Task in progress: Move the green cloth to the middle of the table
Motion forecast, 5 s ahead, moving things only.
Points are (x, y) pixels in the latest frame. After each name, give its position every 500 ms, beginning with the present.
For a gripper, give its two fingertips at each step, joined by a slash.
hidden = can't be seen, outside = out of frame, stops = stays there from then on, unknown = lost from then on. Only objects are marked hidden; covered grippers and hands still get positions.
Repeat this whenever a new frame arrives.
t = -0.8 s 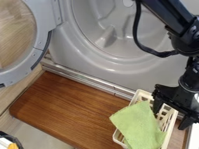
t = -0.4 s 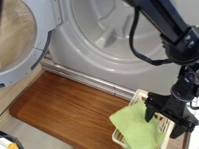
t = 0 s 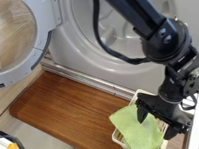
green cloth: (139, 127) (139, 127) (139, 127) (137, 125) (134, 121) (131, 117) (131, 116) (132, 116) stops
black robot gripper: (140, 123)/(166, 139) (137, 120)/(161, 135) (139, 120)/(156, 130) (138, 114)/(147, 120) (130, 104)/(136, 108) (121, 94)/(125, 95) (108, 86)/(112, 88) (112, 95)/(121, 98) (118, 100)/(141, 109) (124, 104)/(140, 111) (129, 107)/(136, 111)

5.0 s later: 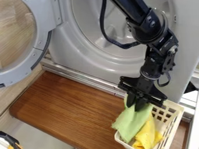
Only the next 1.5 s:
green cloth: (132, 117) (122, 116) (105, 111) (106, 109)
black robot gripper: (129, 107)/(136, 111) (118, 102)/(125, 104) (100, 98)/(106, 100) (101, 95)/(110, 98)

